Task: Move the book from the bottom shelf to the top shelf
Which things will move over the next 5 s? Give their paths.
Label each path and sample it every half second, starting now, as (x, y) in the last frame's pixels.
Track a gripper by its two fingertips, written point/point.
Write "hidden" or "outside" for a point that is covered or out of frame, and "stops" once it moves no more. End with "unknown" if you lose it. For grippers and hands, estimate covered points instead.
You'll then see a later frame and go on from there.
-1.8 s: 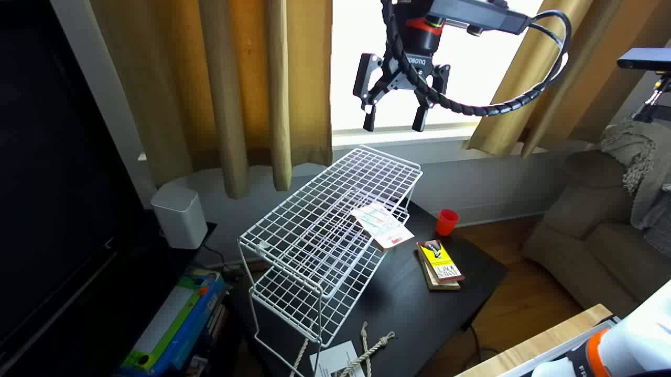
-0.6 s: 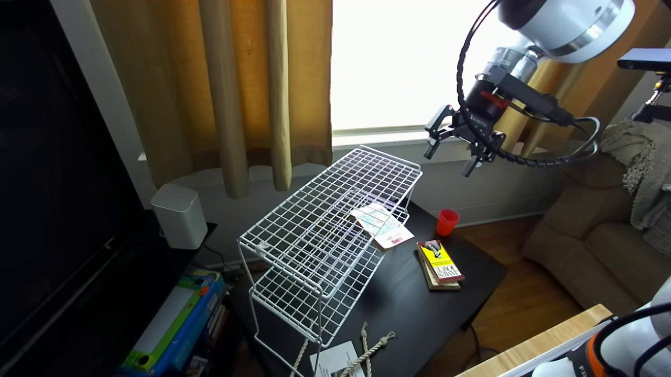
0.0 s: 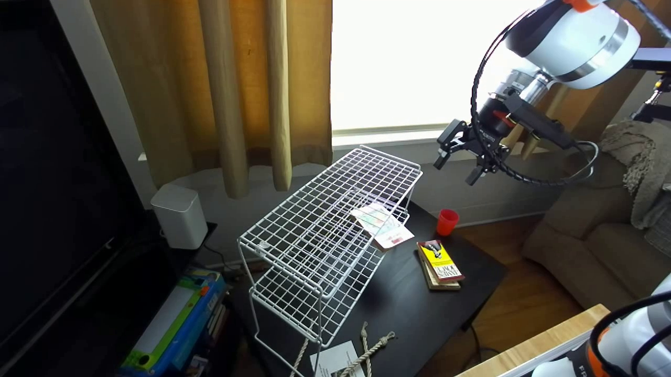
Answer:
gripper: (468, 184)/(439, 170) (481, 195)/(451, 180) (479, 210)/(454, 198) (464, 222)/(442, 212) (460, 225)/(439, 215) (438, 235)/(424, 228) (426, 237)/(414, 230) (419, 238)/(408, 233) (409, 244)/(405, 242) (409, 240)/(407, 239) (416, 236)/(415, 235)

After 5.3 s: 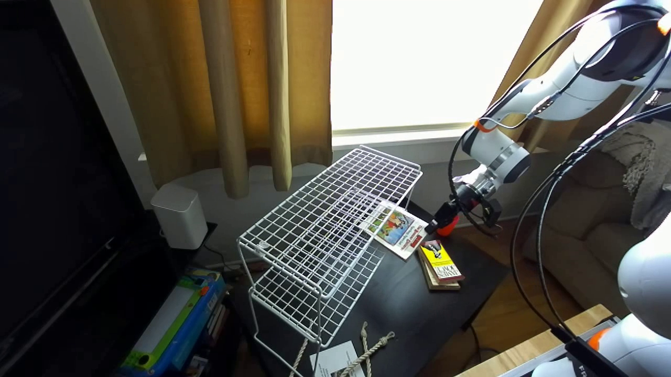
white illustrated paperback book: (395, 228) (405, 231) (416, 235) (433, 247) (439, 240) (445, 233) (443, 254) (437, 289) (431, 295) stops
gripper: (428, 235)/(428, 233) (446, 233)/(447, 231) (451, 233)/(452, 231) (476, 244)/(478, 241) (495, 252)/(498, 250) (497, 238)/(501, 237) (476, 206)/(479, 204) (450, 177)/(453, 175) (436, 184)/(437, 182) (445, 213)/(441, 209) (453, 241)/(442, 243)

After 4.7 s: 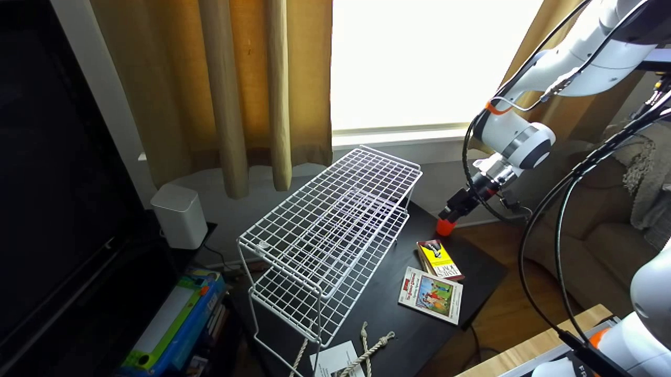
white illustrated paperback book: (431, 295) (431, 295) (431, 295) (431, 295) (431, 298) (431, 301) (429, 300) (430, 296) (436, 287) (439, 282) (444, 277)
gripper: (450, 223)/(442, 220) (455, 249)/(442, 253) (455, 257)/(444, 265) (441, 268)/(434, 281) (433, 276)/(429, 288) (438, 283)/(436, 286) (436, 282)/(436, 283) (437, 277)/(437, 277) (441, 269)/(441, 269) (440, 261)/(440, 261) (451, 256)/(451, 256)

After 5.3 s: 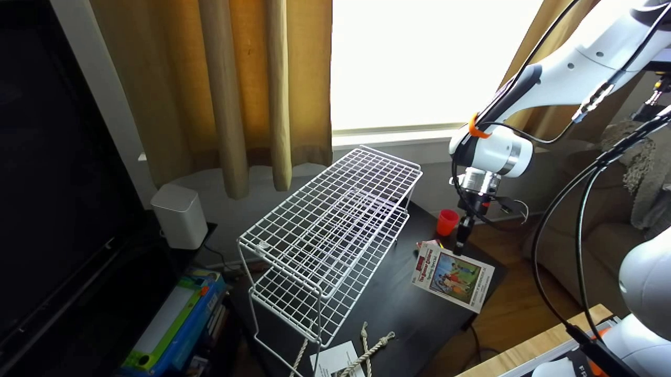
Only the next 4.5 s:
white illustrated paperback book: (453, 278) (453, 277) (461, 267) (473, 242) (481, 214) (461, 179) (429, 166) (397, 153) (389, 164) (383, 163)
gripper: (459, 255)/(459, 255) (458, 255)/(458, 255) (468, 245)/(468, 245) (482, 220)/(482, 221) (495, 192)/(495, 192) (475, 157)/(475, 157) (439, 123)/(439, 123) (408, 133)/(408, 133) (393, 145)/(393, 145) (382, 146)/(381, 146)

